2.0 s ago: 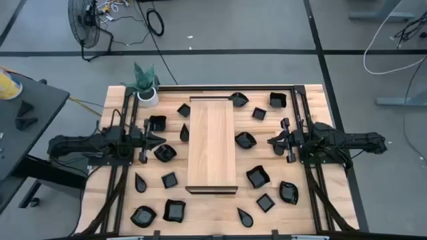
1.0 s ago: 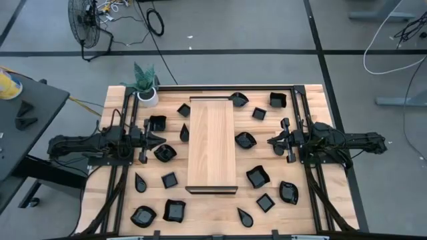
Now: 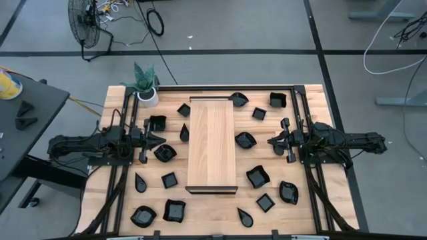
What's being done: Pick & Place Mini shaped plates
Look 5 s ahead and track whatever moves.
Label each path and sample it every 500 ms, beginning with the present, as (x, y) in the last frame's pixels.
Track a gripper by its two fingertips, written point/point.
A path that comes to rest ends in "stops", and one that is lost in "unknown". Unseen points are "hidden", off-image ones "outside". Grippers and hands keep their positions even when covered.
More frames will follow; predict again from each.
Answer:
robot's left gripper: (166, 140)/(166, 141) (166, 140)/(166, 141) (166, 140)/(166, 141) (163, 136)/(162, 136) (151, 128)/(151, 129) (137, 122)/(137, 122) (115, 116)/(115, 116) (93, 110)/(93, 110) (93, 106)/(93, 107) (100, 104)/(100, 104) (121, 102)/(122, 102)
robot's right gripper: (268, 142)/(267, 141) (268, 142)/(267, 141) (268, 142)/(267, 141) (269, 141)/(268, 140) (285, 118)/(284, 117) (292, 112)/(292, 112) (311, 111)/(311, 111) (329, 113)/(329, 113) stops

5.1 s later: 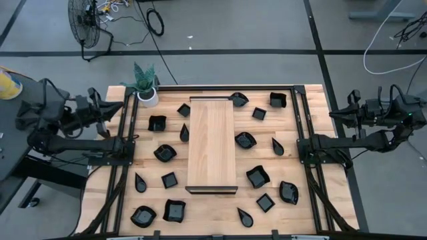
robot's left gripper: (123, 103)/(124, 103) (121, 96)/(122, 97) (129, 98)/(129, 99) (148, 105)/(148, 105) (157, 109)/(158, 111) (155, 114)/(155, 124) (156, 119)/(155, 129) (157, 122)/(157, 132) (158, 125)/(158, 134) (159, 127)/(159, 136) (154, 128)/(154, 137)

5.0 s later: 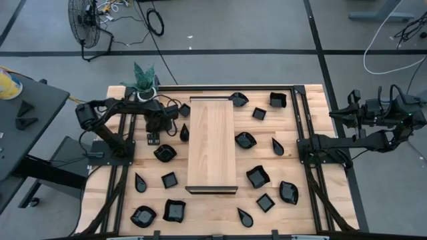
black wavy square dish: (157, 123) (157, 123) (157, 123) (157, 122) (158, 117) (165, 108) (179, 105) (196, 106) (202, 107) (209, 108) (210, 108)
robot's left gripper: (154, 128)/(154, 137) (152, 130)/(152, 135) (150, 133)/(150, 134) (150, 133)/(150, 133) (153, 127)/(153, 128) (162, 113)/(162, 114) (181, 111)/(181, 111) (199, 111)/(199, 112) (206, 115)/(206, 115) stops

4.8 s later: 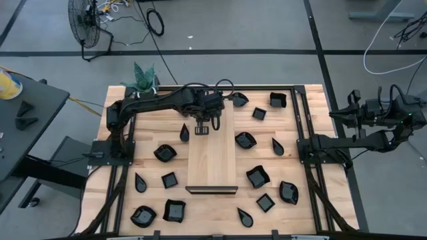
robot's left gripper: (207, 115)/(207, 115) (208, 115)/(208, 115) (209, 115)/(209, 115) (208, 116)/(208, 116) (207, 116)/(207, 116) (207, 117)/(207, 117) (207, 113)/(207, 117) (203, 112)/(203, 116) (195, 109)/(195, 113) (194, 113)/(194, 117) (185, 117)/(186, 121)

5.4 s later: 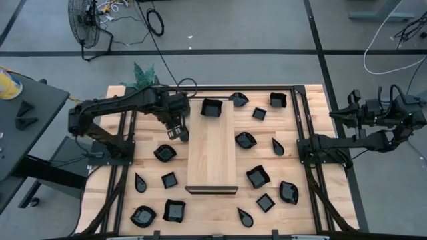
robot's left gripper: (176, 121)/(177, 124) (169, 128)/(170, 131) (173, 129)/(174, 131) (172, 122)/(177, 127) (172, 118)/(178, 123) (174, 122)/(180, 125) (177, 124)/(183, 126) (178, 126)/(184, 128) (181, 128)/(187, 131) stops

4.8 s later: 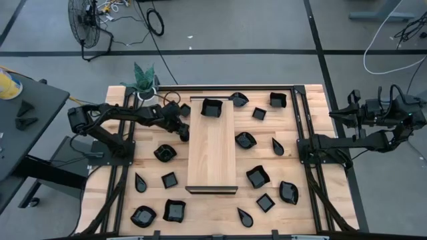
black teardrop dish: (184, 133) (184, 133) (184, 133) (184, 135) (182, 135) (177, 129) (181, 113) (192, 119) (203, 125) (208, 129) (209, 127)
robot's left gripper: (183, 129)/(186, 130) (184, 130)/(186, 130) (185, 130)/(185, 130) (185, 132)/(185, 132) (183, 131)/(183, 131) (177, 124)/(177, 124) (181, 108)/(181, 108) (192, 108)/(192, 108) (206, 119)/(206, 119) (212, 123)/(212, 123) (213, 121)/(213, 121)

